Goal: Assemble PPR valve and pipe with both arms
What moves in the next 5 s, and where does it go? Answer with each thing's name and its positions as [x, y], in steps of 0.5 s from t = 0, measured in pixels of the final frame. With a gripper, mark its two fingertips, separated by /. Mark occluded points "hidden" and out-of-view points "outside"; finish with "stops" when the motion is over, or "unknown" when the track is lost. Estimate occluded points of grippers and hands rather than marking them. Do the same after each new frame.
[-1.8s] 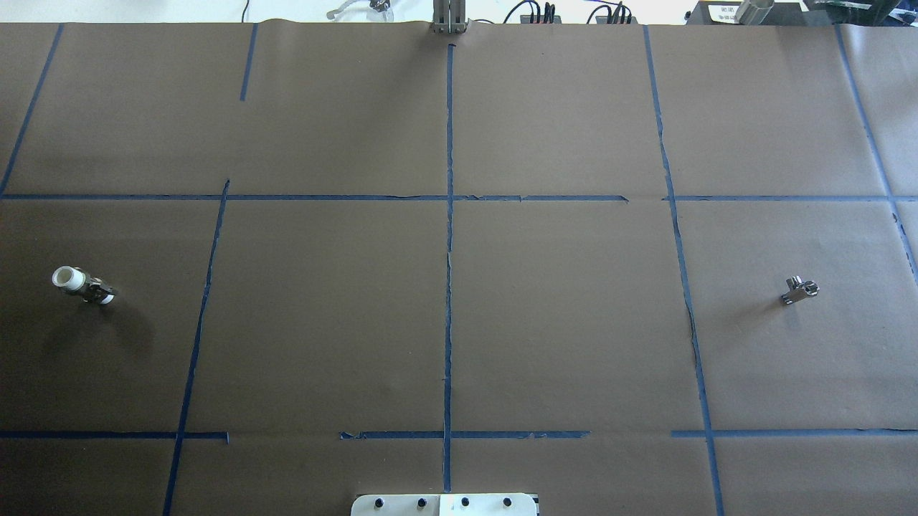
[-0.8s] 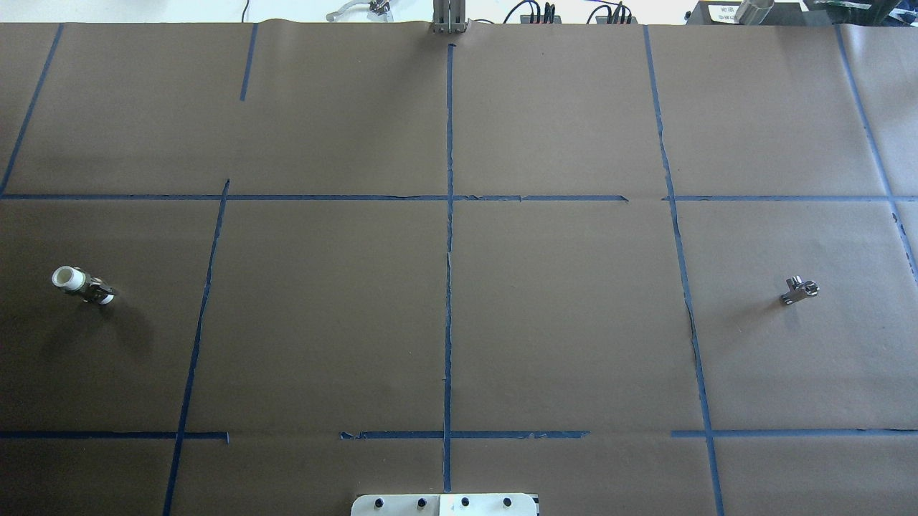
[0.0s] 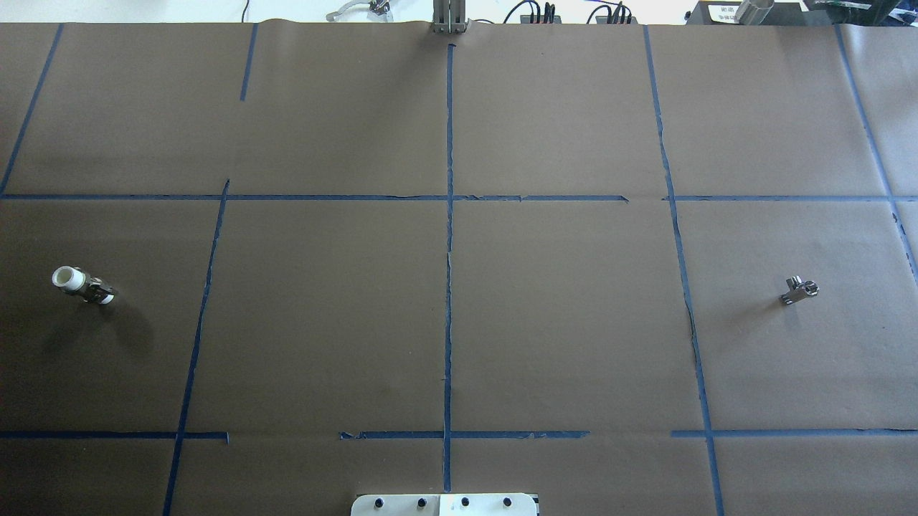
white PPR valve with metal body: [83, 285] [83, 285] [83, 285] [83, 285] [83, 285] [83, 285] [83, 285] [94, 277] [167, 253] [271, 254] [354, 261]
robot's left gripper: outside outside outside outside/[48, 271] [35, 284]/[90, 281] [48, 284]/[99, 281] [62, 286]/[90, 285] [72, 278]/[93, 277] [126, 249]/[147, 249] [273, 260]/[296, 259] [384, 266]/[407, 265]

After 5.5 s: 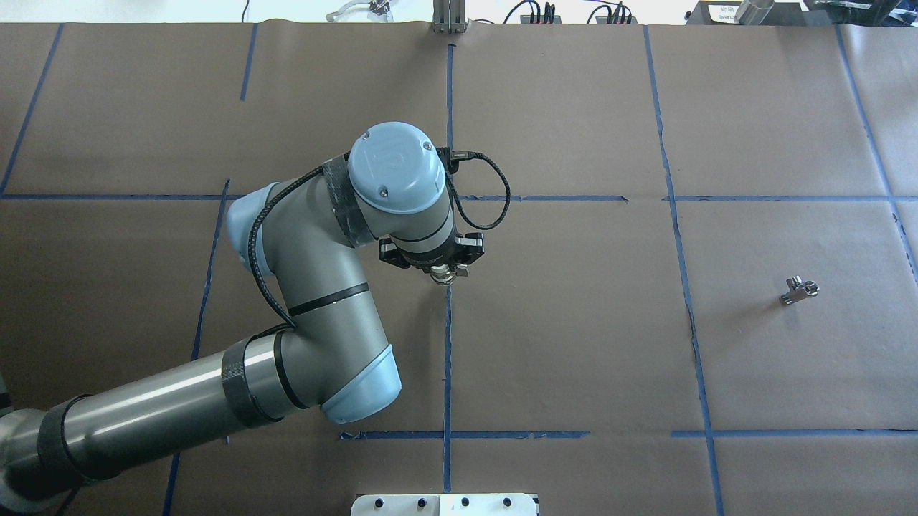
robot's left gripper: [430, 267]/[452, 265] [435, 280]/[457, 279] [435, 284]/[457, 283] [435, 285]/[458, 285] [423, 283]/[475, 281] [421, 279]/[477, 276] [392, 277]/[449, 274] [364, 278]/[421, 274] stops
robot's right gripper: outside outside outside outside outside outside [869, 254]/[917, 252] [803, 272]/[852, 268] [781, 281]/[829, 276] [781, 290]/[825, 285] [787, 294]/[815, 291]

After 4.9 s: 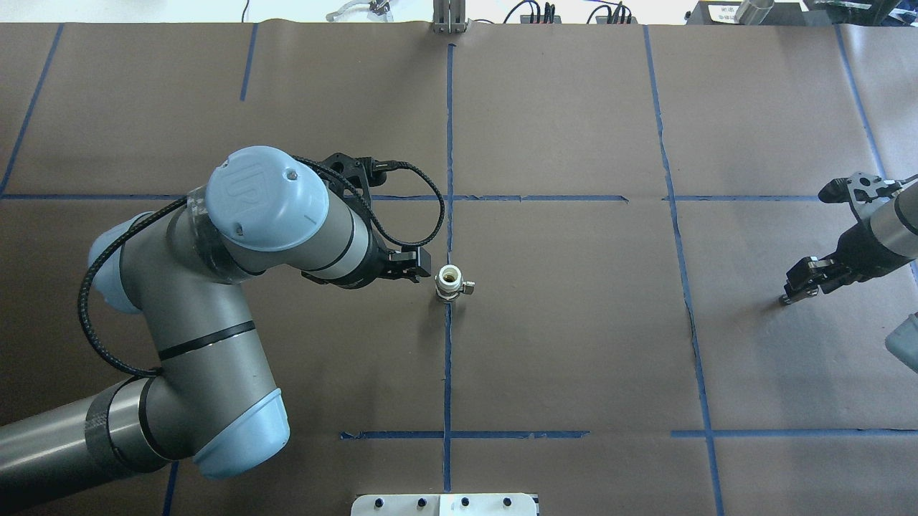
small metal tee pipe fitting: [799, 291] [799, 290] [736, 276] [640, 254] [548, 239] [465, 239] [456, 256] [455, 262] stops
robot's left gripper: [360, 279]/[416, 276] [356, 281]/[412, 277] [355, 281]/[411, 276] [328, 288]/[385, 284] [312, 293]/[369, 289] stops
robot's right gripper: [784, 293]/[819, 289] [790, 295]/[811, 293] [782, 287]/[798, 286] [692, 252]/[709, 253] [517, 238]/[535, 244] [451, 243]/[470, 250] [446, 258]/[464, 265] [444, 263]/[462, 270] [443, 269]/[461, 276] [443, 270]/[461, 276] [434, 265]/[471, 278]

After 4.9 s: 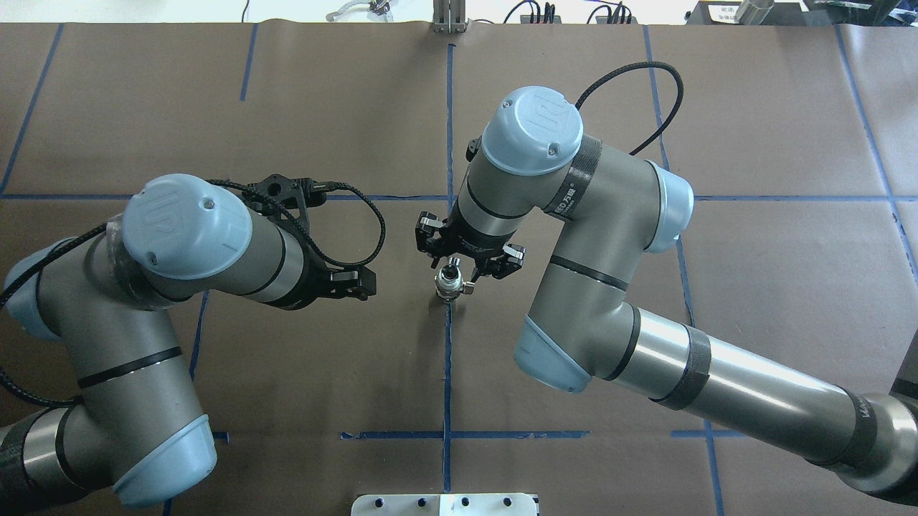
robot's left gripper: [308, 297]/[364, 293] [308, 297]/[364, 292] [306, 291]/[362, 286] [279, 270]/[340, 265] [182, 228]/[242, 230] [11, 190]/[70, 205] outside outside outside outside outside
robot's right gripper: [436, 266]/[469, 278] [432, 264]/[471, 278] [464, 247]/[519, 268] [609, 216]/[668, 241] [790, 194]/[851, 203] outside outside outside outside outside outside

